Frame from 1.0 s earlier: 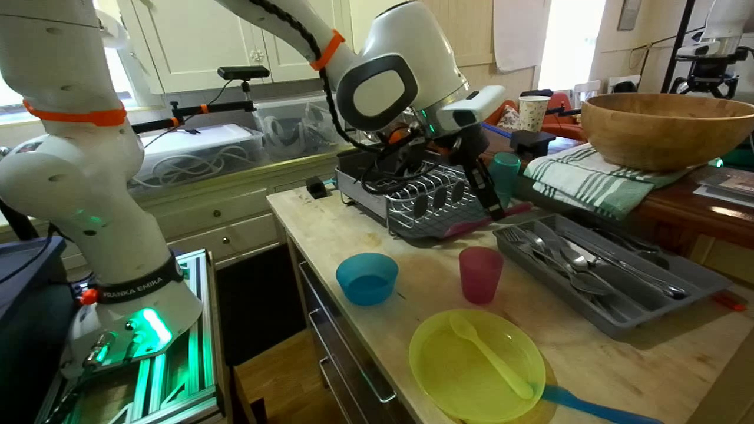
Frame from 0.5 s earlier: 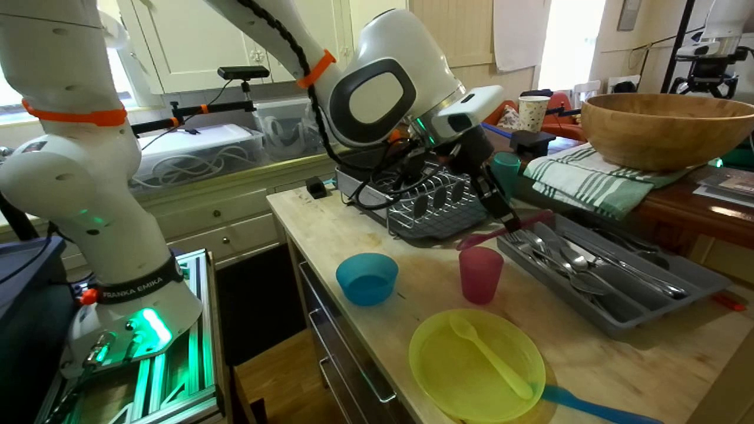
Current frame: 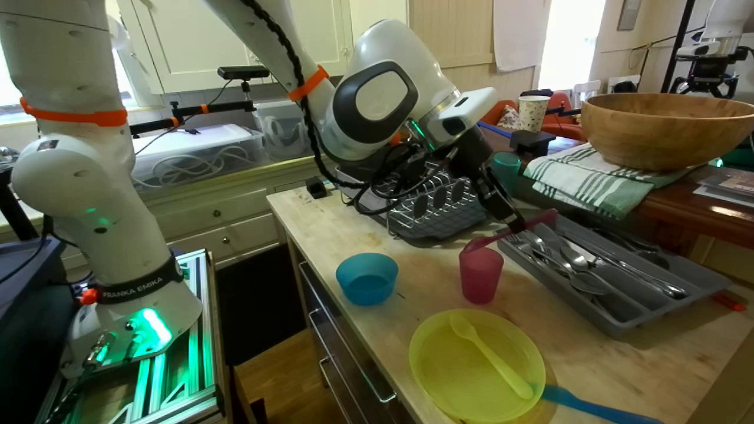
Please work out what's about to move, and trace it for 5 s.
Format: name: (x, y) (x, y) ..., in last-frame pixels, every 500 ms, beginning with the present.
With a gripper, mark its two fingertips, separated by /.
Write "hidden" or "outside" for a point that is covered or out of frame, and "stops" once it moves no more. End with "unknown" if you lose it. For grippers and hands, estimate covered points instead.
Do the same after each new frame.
pink plastic spoon: (509, 231) (515, 227) (515, 225) (505, 231) (498, 237) (496, 244) (492, 249) (497, 251) (502, 252) (496, 261) (491, 266)
gripper: (520, 230)/(518, 225) (526, 225)/(524, 220) (523, 224)/(521, 220) (510, 231)/(508, 227) (507, 234)/(506, 230) (504, 242)/(504, 239) (499, 246)/(499, 242) (504, 248)/(505, 243) (509, 249)/(509, 245) (507, 252)/(509, 245) (502, 252)/(505, 236)

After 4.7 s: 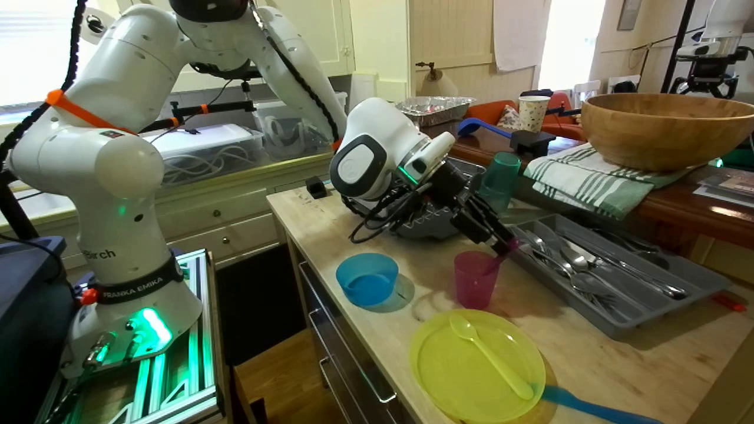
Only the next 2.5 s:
gripper: (505, 253)/(508, 241) (500, 247)/(504, 229) (511, 227)/(513, 208) (509, 222)/(510, 204) (499, 234)/(503, 214) (488, 232)/(493, 213)

